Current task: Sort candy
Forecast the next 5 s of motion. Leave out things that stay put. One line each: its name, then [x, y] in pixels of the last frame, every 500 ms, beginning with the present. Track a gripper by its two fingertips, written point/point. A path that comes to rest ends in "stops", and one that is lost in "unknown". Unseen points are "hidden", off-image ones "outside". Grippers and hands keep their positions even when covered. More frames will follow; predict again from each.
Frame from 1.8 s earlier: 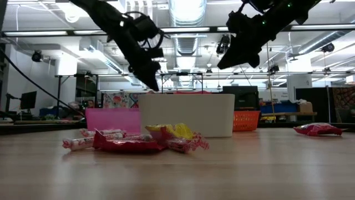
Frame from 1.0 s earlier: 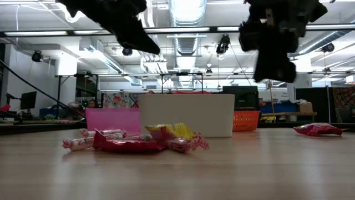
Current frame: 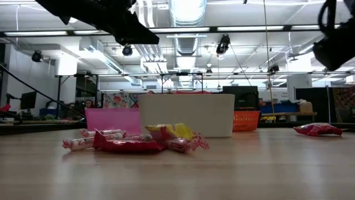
robot's right gripper: outside outside outside outside outside outside outside [309, 101]/[309, 101] [283, 88]/[283, 88] [294, 120]/[294, 120] [294, 118]/[294, 123]

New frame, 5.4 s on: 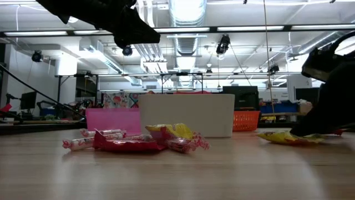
yellow candy packet: [290, 138] [283, 137] [272, 129] [252, 88] [241, 74] [245, 101] [247, 113] [246, 111] [247, 111] [247, 111] [243, 111]
robot's right gripper: [294, 139]/[295, 140] [289, 141]/[290, 141] [278, 126]/[278, 126] [252, 71]/[252, 71] [239, 69]/[239, 69] [251, 97]/[251, 97] [251, 100]/[251, 100] [242, 106]/[243, 103] [220, 95]/[224, 93] [254, 97]/[255, 96] [232, 105]/[232, 105]

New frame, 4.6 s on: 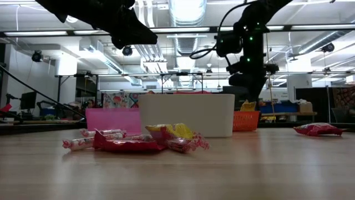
yellow candy packet: [247, 111] [242, 112] [242, 112] [242, 112] [239, 114] [235, 117] [235, 117] [235, 117] [235, 117] stops
robot's right gripper: [256, 99]/[256, 99] [228, 104]/[228, 104] [237, 93]/[237, 93] [241, 96]/[246, 95] [239, 110]/[244, 108] [229, 109]/[230, 109] [225, 106]/[225, 106] [225, 106]/[226, 106] [222, 96]/[227, 96] [248, 100]/[248, 100] [235, 109]/[236, 109]

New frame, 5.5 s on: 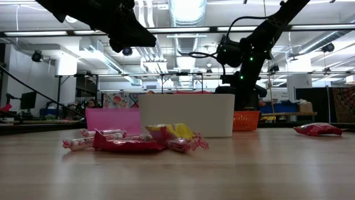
Smarties candy roll: [103, 133] [103, 133] [103, 133] [103, 133] [103, 133] [103, 133] [98, 133] [90, 133] [118, 101] hidden hidden
robot's left gripper: [154, 43]/[155, 40] [153, 45]/[154, 42] [129, 78]/[130, 75] [96, 110]/[98, 110] [92, 128]/[97, 129] [90, 130]/[94, 130] [88, 136]/[91, 137] [86, 134]/[87, 135] [119, 100]/[120, 100] [174, 83]/[174, 83] [177, 99]/[177, 99]
robot's right gripper: [235, 115]/[235, 115] [232, 108]/[232, 108] [227, 87]/[227, 87] [221, 67]/[221, 67] [221, 66]/[221, 66] [221, 66]/[221, 66] [221, 66]/[221, 66] [221, 67]/[221, 67] [221, 67]/[221, 67] [222, 67]/[222, 67] [226, 69]/[226, 69]

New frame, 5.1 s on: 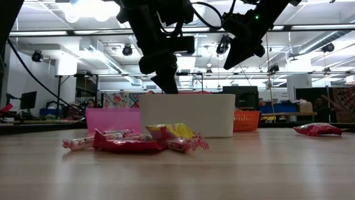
red candy packet: [318, 129] [318, 129] [318, 129] [318, 129] [318, 129] [317, 129] [314, 130] [310, 130] [299, 119] [266, 84] [221, 60]
robot's left gripper: [176, 99]/[176, 100] [169, 90]/[169, 92] [144, 71]/[145, 71] [133, 61]/[133, 58] [133, 62]/[133, 60] [133, 64]/[133, 61] [133, 63]/[133, 61] [134, 63]/[134, 61] [135, 62]/[135, 60] [130, 56]/[131, 53] [118, 60]/[118, 57]
robot's right gripper: [226, 69]/[226, 69] [235, 74]/[235, 74] [239, 72]/[239, 72] [274, 81]/[275, 81] [294, 95]/[304, 95] [312, 119]/[324, 116] [309, 134]/[322, 133] [307, 134]/[313, 134] [305, 128]/[306, 128] [264, 83]/[264, 83] [222, 61]/[222, 61]

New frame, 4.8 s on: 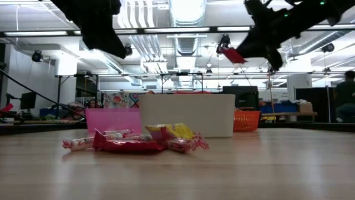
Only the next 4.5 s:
red candy packet: [233, 54] [203, 69] [178, 82] [165, 88] hidden hidden hidden hidden hidden hidden
robot's left gripper: [124, 56]/[125, 53] [97, 68]/[97, 64] [79, 67]/[78, 62] [72, 63]/[72, 58] [76, 71]/[75, 67] [89, 84]/[90, 85] [102, 99]/[104, 102] [113, 110]/[115, 110] [112, 133]/[114, 135] [112, 137]/[113, 138]
robot's right gripper: [232, 58]/[232, 58] [204, 69]/[204, 69] [177, 84]/[177, 84] [164, 87]/[164, 87] [157, 89]/[160, 89] [156, 67]/[160, 69] [177, 45]/[180, 49] [184, 53]/[187, 57] stops

